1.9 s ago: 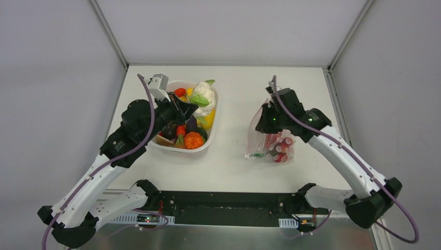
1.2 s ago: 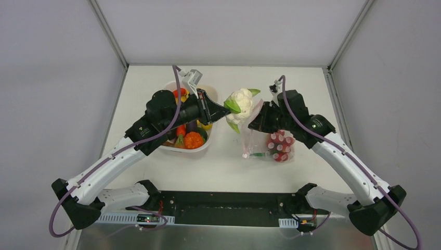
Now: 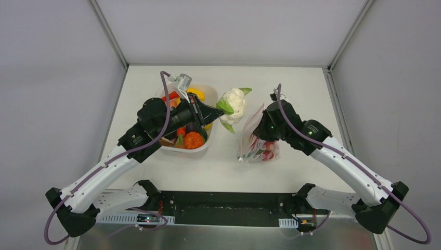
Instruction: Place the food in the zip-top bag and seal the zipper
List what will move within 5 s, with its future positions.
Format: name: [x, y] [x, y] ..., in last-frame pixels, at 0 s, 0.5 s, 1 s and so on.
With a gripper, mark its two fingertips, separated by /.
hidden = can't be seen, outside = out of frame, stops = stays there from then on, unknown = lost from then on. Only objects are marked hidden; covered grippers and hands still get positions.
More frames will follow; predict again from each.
white cauliflower with green leaves: [234, 106] [251, 117] [245, 120] [235, 125] [238, 123] [235, 125] [231, 124] [215, 119] [214, 115] [231, 120] [233, 123]
clear zip-top bag: [258, 137] [260, 136] [259, 136] [257, 137] [257, 135] [254, 137] stops
robot's left gripper: [223, 111]/[223, 111] [239, 120]/[239, 120] [232, 122]/[232, 122] [226, 127]/[227, 127] [230, 125]/[230, 125] [227, 127]/[227, 128] [224, 127]/[225, 127] [208, 122]/[208, 122] [205, 119]/[206, 119] [224, 125]/[224, 125] [225, 128]/[225, 128]
robot's right gripper: [255, 132]/[255, 132] [255, 125]/[255, 125] [254, 124]/[254, 124] [250, 127]/[250, 127] [247, 126]/[248, 126] [247, 125]/[248, 126] [243, 125]/[244, 125] [243, 130]/[244, 130] [241, 130]/[242, 130] [243, 129]/[244, 129] [244, 129]/[245, 129]

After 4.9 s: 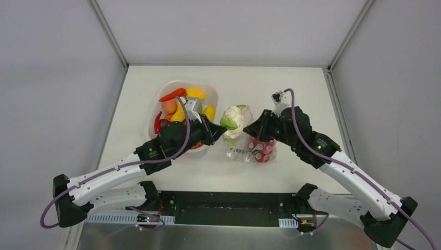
white cauliflower with green leaves: [234, 122] [232, 126] [237, 129] [238, 130] [236, 128] [236, 127] [240, 130] [238, 134] [224, 122] [206, 113] [206, 113]
clear zip-top bag: [251, 137] [251, 138] [252, 140] [253, 140] [252, 141] [255, 144] [259, 145] [258, 148] [239, 148] [228, 125] [229, 128]
bunch of red grapes: [261, 149] [262, 149] [261, 150] [260, 150] [259, 153] [259, 156] [265, 155] [264, 159] [243, 166] [234, 131] [233, 133]
robot's left gripper: [225, 127]/[226, 127] [223, 132]/[224, 132] [228, 135]/[228, 136] [230, 133]/[230, 134] [228, 130]/[228, 130] [230, 130]/[231, 130] [237, 140]/[238, 141] [232, 139]/[232, 139] [214, 130]/[214, 130] [197, 122]/[197, 122] [197, 124]/[197, 124]
robot's right gripper: [244, 129]/[245, 129] [247, 124]/[247, 125] [243, 125]/[244, 125] [239, 127]/[239, 127] [239, 130]/[240, 130] [236, 130]/[236, 130] [239, 122]/[239, 122] [239, 132]/[239, 132] [234, 126]/[234, 126] [233, 109]/[233, 109] [235, 120]/[235, 120]

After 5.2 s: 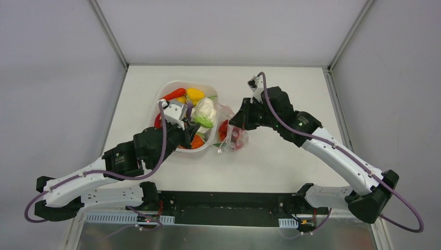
white cauliflower with green leaves: [205, 113] [213, 112] [218, 117] [218, 126] [226, 135] [237, 135] [241, 139] [243, 143] [246, 139] [247, 138] [241, 132]
clear zip-top bag: [229, 129] [229, 129] [230, 129] [229, 128] [232, 132] [240, 131] [245, 136] [249, 140] [253, 137] [253, 135] [246, 131]
bunch of red grapes: [232, 134] [233, 134] [234, 135] [236, 134] [241, 137] [251, 141] [261, 145] [266, 145] [267, 143] [267, 143] [259, 142]
robot's left gripper: [198, 122]/[198, 123] [203, 122]/[204, 123] [213, 126]/[213, 126] [210, 136]/[211, 136] [210, 124]/[220, 129] [193, 119]/[212, 128] [207, 124]/[226, 133] [215, 130]/[229, 136] [223, 141]/[234, 146] [230, 142]/[230, 142] [211, 114]/[211, 114]
robot's right gripper: [230, 121]/[231, 121] [231, 120]/[232, 120] [233, 120]/[233, 120] [231, 117]/[232, 117] [227, 119]/[227, 119] [244, 105]/[244, 105] [241, 115]/[241, 115] [241, 125]/[241, 124] [249, 117]/[249, 117] [249, 117]/[249, 117] [252, 117]/[253, 117]

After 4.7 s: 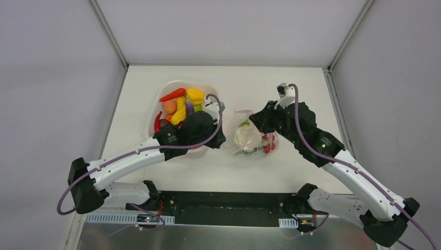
white cauliflower with green leaves: [247, 137] [236, 127] [244, 137] stops
clear zip-top bag: [253, 134] [239, 128] [246, 134] stops
bunch of red grapes: [267, 142] [251, 142] [264, 144] stops
long purple eggplant: [191, 115] hidden [191, 115] [191, 115] [191, 115] [191, 115] [187, 114] [182, 112] [189, 110] [215, 116] [235, 127]
robot's left gripper: [225, 137]/[225, 137] [215, 112]/[215, 113] [188, 110]/[210, 113] [177, 103]/[195, 101] [184, 104]/[194, 104] [189, 104]/[191, 103] [181, 98]/[185, 97] [167, 97]/[171, 96] [177, 96]/[180, 94] [200, 100]/[203, 99] [221, 111]/[224, 109]
robot's right gripper: [250, 116]/[251, 116] [252, 118]/[253, 118] [248, 112]/[248, 112] [243, 112]/[243, 112] stops

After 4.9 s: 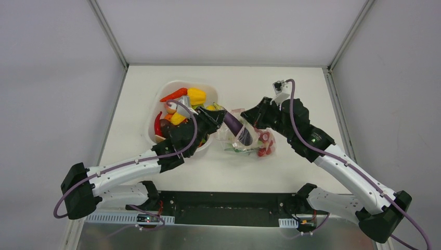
clear zip-top bag: [246, 134] [248, 135] [241, 148] [240, 148] [242, 146] [243, 144] [241, 137] [243, 138] stops
bunch of red grapes: [265, 144] [267, 142] [262, 141] [263, 142] [261, 135] [262, 135] [253, 147] [256, 149] [260, 151] stops
long purple eggplant: [234, 126] [241, 135] [226, 162] [226, 163] [226, 163] hidden [234, 148] [234, 149] stops
robot's left gripper: [221, 111]/[224, 110] [230, 118]/[242, 115] [211, 109]/[225, 110] [176, 122]/[195, 123] [156, 126]/[177, 125] [156, 127]/[177, 126] [193, 122]/[210, 131] [215, 123]/[224, 136] [216, 132]/[223, 144] [214, 138]/[219, 148] [218, 139]/[219, 142]
robot's right gripper: [242, 113]/[242, 113] [243, 111]/[244, 111] [245, 110]/[246, 110] [221, 138]/[229, 136] [206, 156]/[216, 151] [216, 145]/[216, 145] [253, 114]/[253, 114] [246, 117]/[247, 117] [244, 119]/[244, 119] stops

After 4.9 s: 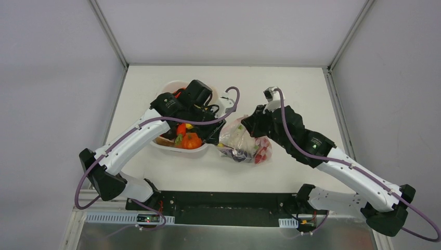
white cauliflower with green leaves: [240, 138] [241, 139] [243, 139] [242, 143] [242, 147] [243, 144] stops
long purple eggplant: [234, 152] [237, 153] [239, 152] [242, 138] [249, 137] [254, 137] stops
robot's left gripper: [217, 139]/[219, 143] [216, 142]/[218, 147] [220, 145]/[220, 145] [220, 131]/[221, 131] [234, 135]/[234, 135] [227, 133]/[238, 141] [194, 118]/[213, 127] [184, 137]/[203, 143] [182, 137]/[200, 142] [189, 139]/[197, 141] [191, 131]/[193, 131]

